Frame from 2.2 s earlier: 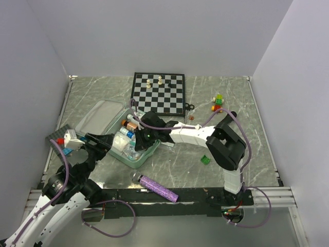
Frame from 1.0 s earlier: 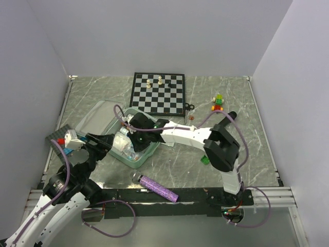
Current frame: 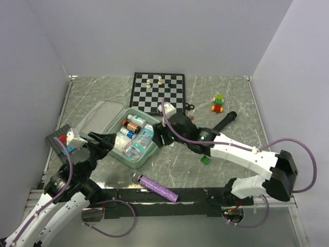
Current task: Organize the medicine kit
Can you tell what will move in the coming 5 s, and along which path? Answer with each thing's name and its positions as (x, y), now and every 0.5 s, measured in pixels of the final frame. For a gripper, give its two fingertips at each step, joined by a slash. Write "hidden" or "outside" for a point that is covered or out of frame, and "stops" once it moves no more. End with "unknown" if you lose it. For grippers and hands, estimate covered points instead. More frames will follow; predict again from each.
robot's left gripper: (105, 142)/(115, 134) (112, 142)/(123, 134) (113, 142)/(125, 134) (115, 142)/(126, 135) (115, 144)/(127, 136) (115, 144)/(127, 137) (115, 144)/(128, 137) (116, 144)/(128, 137) (116, 144)/(128, 137) (114, 143)/(126, 136) (112, 145)/(123, 137)
robot's right gripper: (152, 139)/(162, 133) (173, 157)/(184, 152) (183, 141)/(196, 140) (187, 116)/(196, 118) (182, 121)/(191, 121) (186, 115)/(194, 115) (189, 118)/(195, 118) (190, 118)/(194, 118) (191, 119)/(195, 120) (147, 125)/(151, 123) (136, 130)/(140, 128)

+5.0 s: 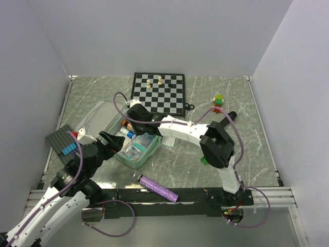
black-handled scissors: (188, 111) (188, 111) (188, 112) (188, 112) (188, 113) (188, 114) (188, 123) (187, 139) (186, 145) stops
robot's left gripper: (112, 145)/(123, 137) (112, 145)/(123, 137) (112, 145)/(124, 137) (114, 145)/(125, 137) (114, 145)/(126, 137) (114, 145)/(126, 137) (115, 145)/(127, 138) (118, 146)/(129, 139) stops
robot's right gripper: (136, 130)/(140, 129) (135, 131)/(144, 127) (163, 113)/(175, 111) (184, 117)/(193, 117) (185, 117)/(189, 118) (187, 119)/(188, 119) (190, 128)/(191, 128) (184, 149)/(188, 148) (182, 144)/(190, 143) (182, 145)/(188, 144) (183, 144)/(186, 144)

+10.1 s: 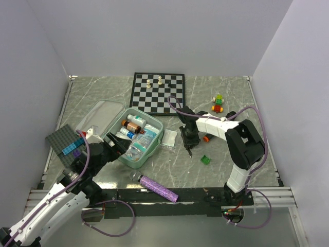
clear pouch with teal label: (141, 143) (141, 143) (141, 143) (141, 143) (141, 143) (141, 143) (141, 143) (141, 143) (141, 143) (141, 143) (148, 143)
black-handled scissors: (188, 147) (190, 147) (190, 146) (188, 143) (170, 136) (151, 129) (144, 130) (148, 133) (148, 133) (148, 132) (152, 132)
white gauze pack: (121, 142) (121, 142) (121, 142) (121, 142) (121, 142) (121, 142) (121, 142) (121, 142) (121, 142) (121, 142) (128, 145)
robot's left gripper: (119, 148)/(130, 141) (119, 148)/(130, 140) (119, 148)/(130, 140) (119, 148)/(130, 140) (116, 146)/(127, 139) (110, 147)/(121, 138) (108, 146)/(119, 137) (108, 146)/(118, 137) (108, 146)/(119, 137) (109, 147)/(119, 137) (110, 150)/(120, 140)
robot's right gripper: (186, 148)/(190, 148) (188, 148)/(190, 148) (189, 146)/(191, 146) (188, 142)/(190, 142) (165, 122)/(166, 122) (142, 127)/(143, 127) (145, 139)/(147, 139) (140, 136)/(148, 138) (154, 133)/(163, 133) (154, 139)/(163, 138) (156, 137)/(160, 137)

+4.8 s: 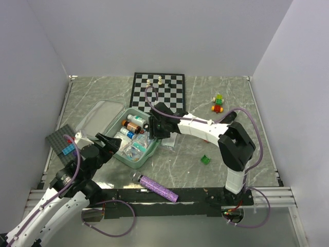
mint green medicine case: (121, 131) (131, 136) (140, 140) (143, 139) (143, 138) (141, 133) (142, 129) (149, 129) stops
clear pouch with teal label: (141, 143) (155, 143) (167, 143) (170, 144) stops
small round red tin: (142, 132) (151, 132) (159, 133) (162, 133) stops
black-handled scissors: (148, 132) (156, 132) (163, 131) (167, 132) stops
small clear bag of white pads: (169, 139) (179, 137) (187, 137) (190, 138) stops
white bottle with green label: (137, 120) (143, 123) (148, 125) (152, 124) (152, 124) (153, 122) stops
amber bottle with orange cap: (131, 126) (139, 130) (147, 132) (150, 132) stops
white roll with blue label: (128, 133) (139, 137) (147, 140) (151, 139) stops
white gauze pack: (121, 142) (135, 148) (146, 151) (149, 150) (148, 150) stops
robot's left gripper: (110, 149)/(120, 139) (112, 151)/(122, 141) (115, 152)/(126, 142) (123, 157)/(134, 148) (126, 162)/(131, 151) (120, 155)/(129, 144) (114, 131)/(125, 126) (118, 118)/(131, 116) (117, 120)/(123, 119) (114, 120)/(116, 120) (114, 119)/(117, 119)
robot's right gripper: (150, 138)/(159, 138) (166, 132)/(168, 132) (181, 130)/(182, 130) (181, 130)/(183, 130) (181, 130)/(183, 130) (181, 130)/(183, 131) (180, 130)/(183, 131) (181, 131)/(183, 132) (185, 129)/(194, 130) (193, 140)/(202, 142) (194, 145)/(201, 146)

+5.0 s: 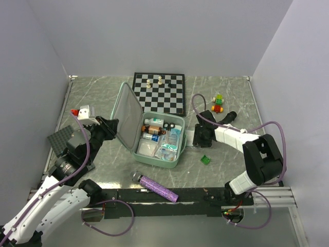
small clear bag of white pads: (192, 139) (191, 138) (191, 137) (191, 137) (191, 137) (191, 137) (191, 137) (191, 137) (191, 136) (193, 133) (186, 123)
robot's right gripper: (194, 145)/(201, 146) (197, 144)/(197, 144) (201, 135)/(201, 135) (192, 143)/(200, 144) (195, 142)/(198, 142) (197, 142)/(197, 142) (201, 133)/(201, 133) (191, 142)/(200, 142) (194, 140)/(195, 140) (197, 140)/(197, 140) (196, 128)/(196, 128)

